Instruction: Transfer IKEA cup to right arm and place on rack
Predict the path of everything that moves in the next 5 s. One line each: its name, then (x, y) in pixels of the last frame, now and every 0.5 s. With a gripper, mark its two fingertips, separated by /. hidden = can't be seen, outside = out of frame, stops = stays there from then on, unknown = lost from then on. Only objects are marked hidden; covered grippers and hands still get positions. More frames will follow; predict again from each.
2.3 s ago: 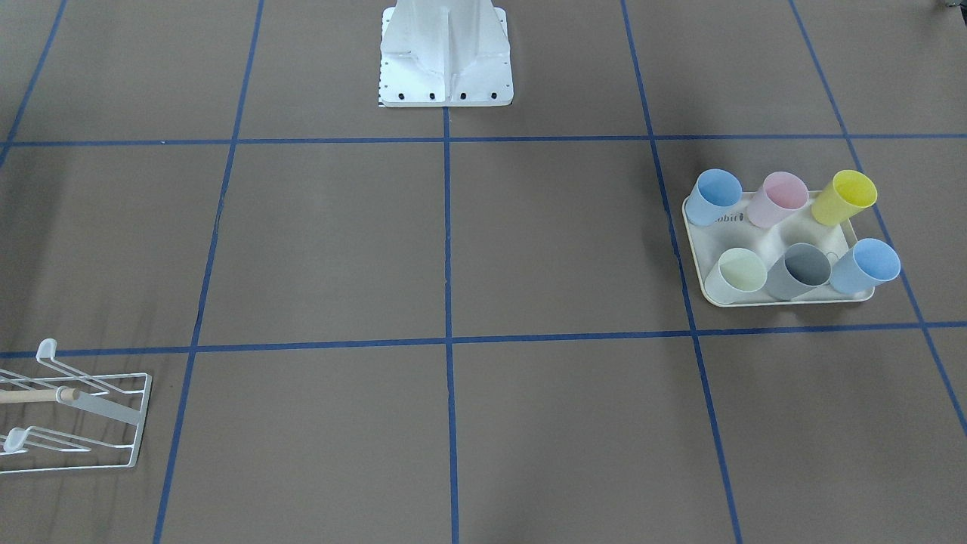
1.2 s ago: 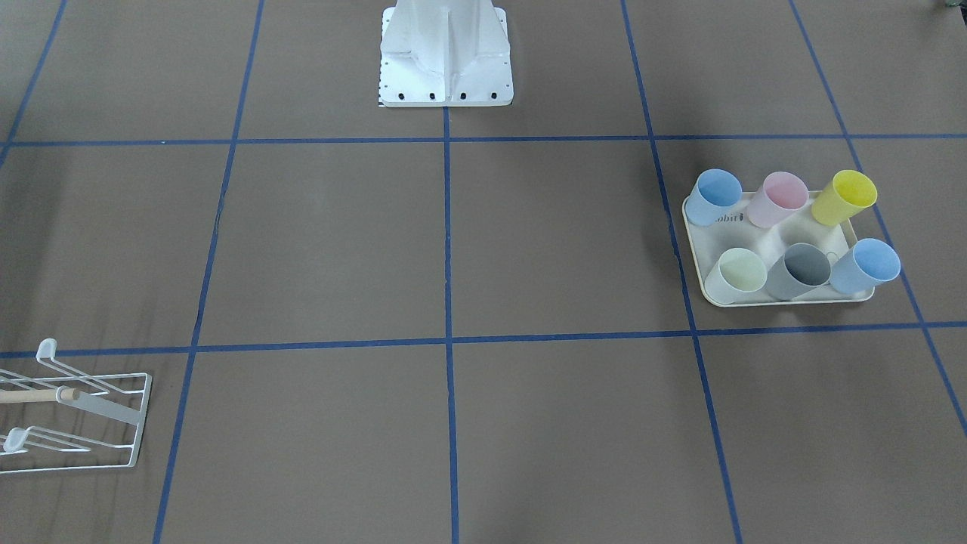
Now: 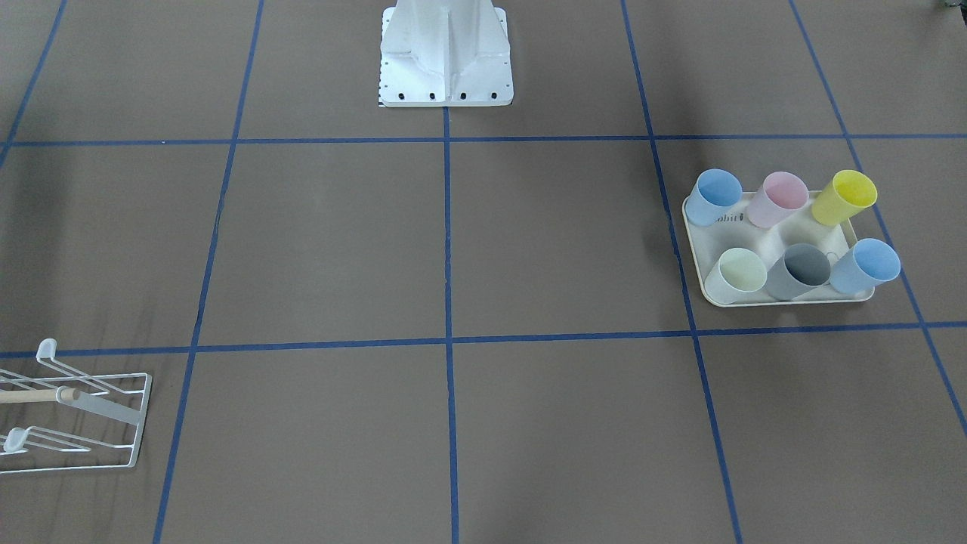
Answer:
yellow cup: (843, 198) (843, 198) (843, 198) (843, 198) (843, 198) (843, 198) (843, 199) (842, 200) (842, 201) (869, 193) (898, 185)
robot's left gripper: outside outside/(932, 161) (943, 166)/(900, 172) (930, 184)/(886, 188) (917, 187)/(873, 191) (904, 190)/(863, 193) (896, 194)/(857, 196) (882, 196)/(853, 197) (867, 200)/(858, 200) (862, 189)/(861, 189) (906, 176)/(904, 176)

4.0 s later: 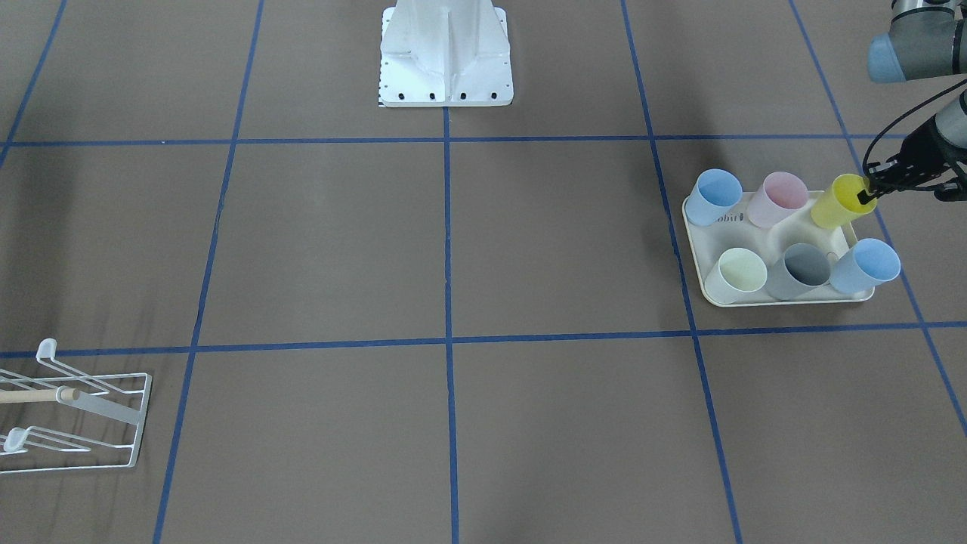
yellow cup: (842, 201) (870, 193) (899, 184) (921, 178) (886, 186) (852, 195) (809, 205) (737, 221) (666, 238) (568, 210) (499, 189)
robot's left gripper: (866, 200)/(859, 200) (864, 188)/(862, 188) (909, 175)/(908, 175) (953, 173)/(952, 173) (947, 176)/(946, 176) (900, 183)/(899, 183) (834, 202)/(833, 202) (757, 226)/(757, 225) (683, 234)/(683, 233) (581, 214)/(581, 214) (488, 177)/(488, 176)

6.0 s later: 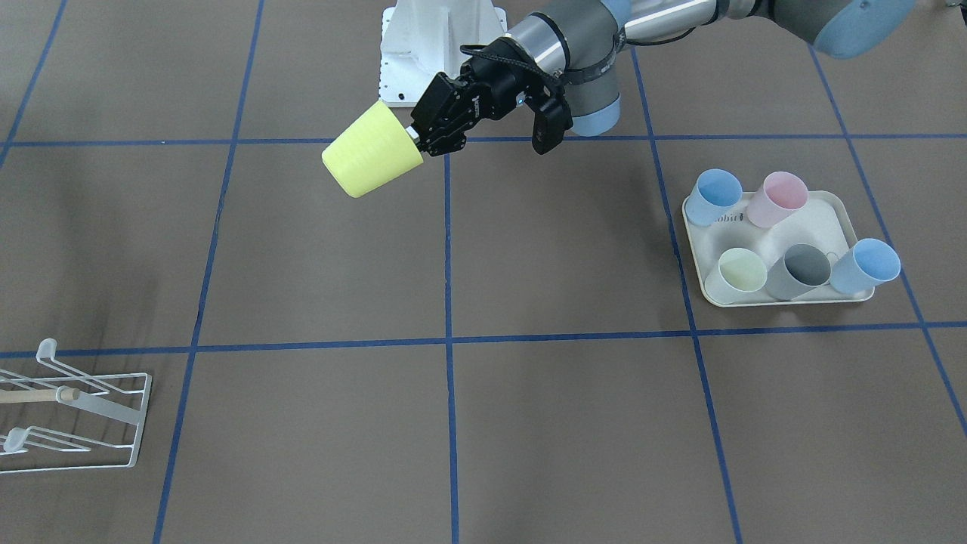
yellow cup: (372, 150) (342, 127) (313, 105) (298, 95) (330, 111) (369, 131) (402, 142) (435, 152) (434, 152) (425, 150) (416, 148)
robot's left gripper: (390, 159)/(390, 158) (364, 141)/(364, 139) (331, 119)/(331, 117) (318, 112)/(318, 111) (327, 111)/(326, 109) (385, 148)/(385, 147) (440, 177)/(440, 176) (447, 170)/(448, 169) (441, 163)/(441, 162) (436, 163)/(437, 162) (423, 160)/(424, 159)
robot's right gripper: outside (9, 134)/(48, 185) (76, 132)/(111, 185) (127, 127)/(158, 179) (187, 110)/(214, 165) (252, 105)/(272, 160) (320, 102)/(332, 159) (384, 106)/(384, 159) (389, 108)/(388, 160) (387, 107)/(387, 161) (381, 117)/(382, 170)

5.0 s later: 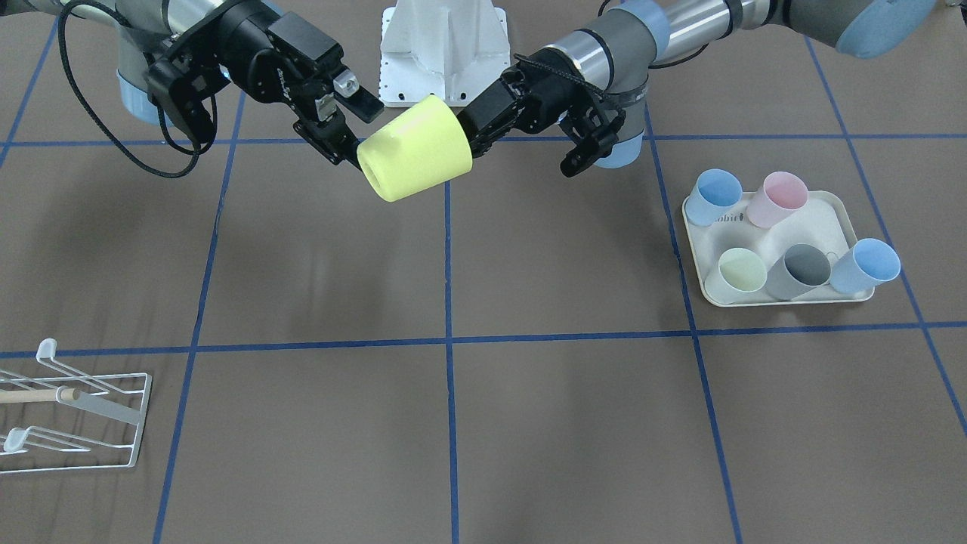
yellow cup: (416, 148) (404, 146) (395, 145) (394, 144) (392, 142) (388, 142) (385, 142) (383, 143) (360, 157) (336, 170) (283, 214)
robot's left gripper: (422, 160)/(422, 159) (409, 156)/(409, 155) (406, 156)/(406, 155) (405, 154)/(405, 153) (404, 153)/(404, 152) (397, 152)/(398, 151) (395, 152)/(395, 151) (396, 155)/(397, 148) (405, 163)/(411, 131) (411, 166)/(419, 129) (427, 184)/(427, 143)
robot's right gripper: (381, 119)/(382, 171) (381, 127)/(381, 178) (378, 129)/(379, 180) (376, 134)/(377, 184) (375, 141)/(376, 189) (376, 141)/(376, 189) (377, 142)/(377, 189) (385, 156)/(384, 189) (385, 153)/(382, 188) (354, 162)/(353, 201) (294, 225)/(281, 262)

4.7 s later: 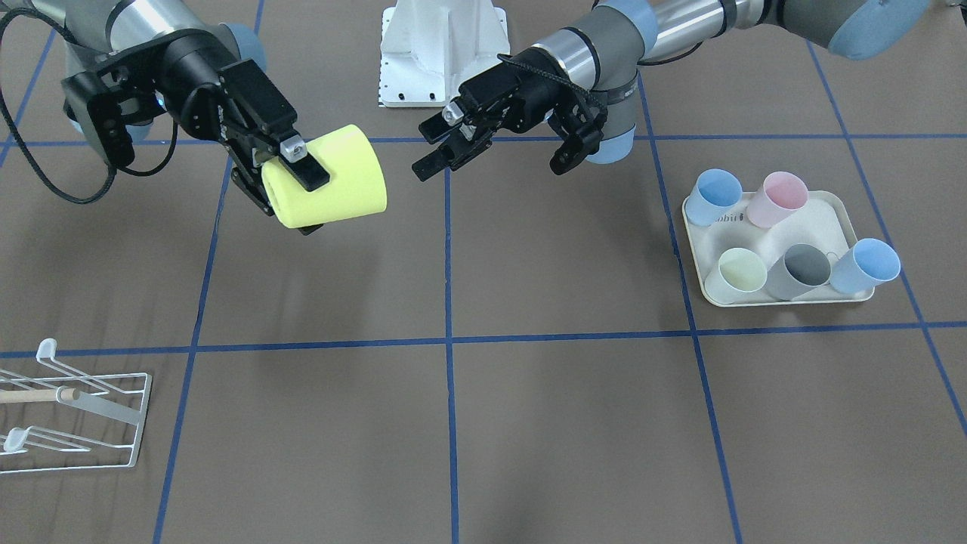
yellow cup: (325, 177) (232, 253) (129, 334) (37, 399) hidden hidden hidden hidden hidden hidden hidden
robot's left gripper: (416, 172)/(423, 135) (433, 193)/(421, 145) (452, 178)/(410, 128) (527, 205)/(471, 164) (634, 255)/(572, 234) (662, 266)/(601, 250) (666, 269)/(605, 255) stops
robot's right gripper: (325, 187)/(320, 227) (271, 267)/(245, 297) (150, 358)/(102, 372) (14, 437)/outside outside outside outside outside outside outside outside

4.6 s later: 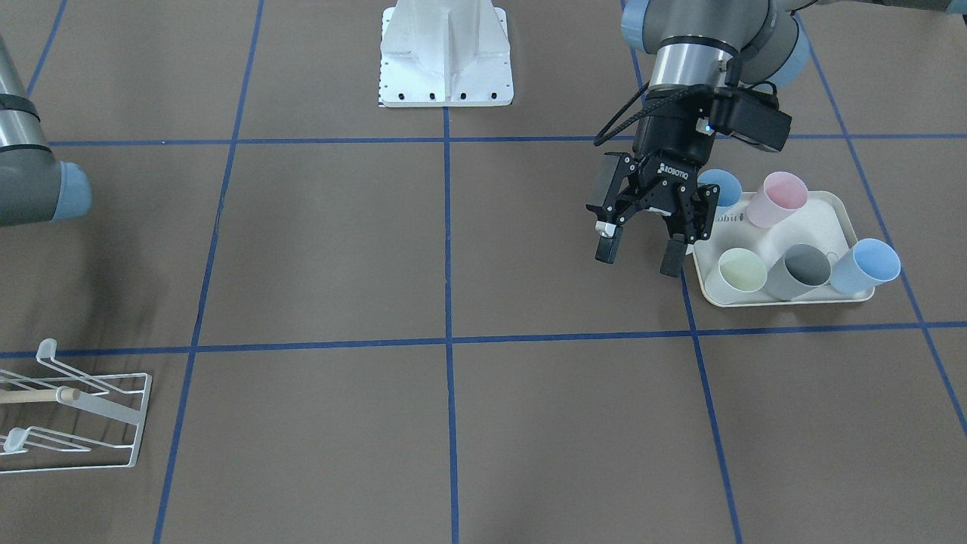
robot's left gripper: (667, 275)/(607, 262) (667, 275)/(607, 262) (667, 275)/(607, 262) (667, 275)/(606, 262) (666, 275)/(605, 262) (666, 275)/(605, 262) (682, 277)/(621, 264) (760, 286)/(701, 275) (873, 282)/(814, 276) (933, 254)/(876, 255) (932, 210)/(882, 216)

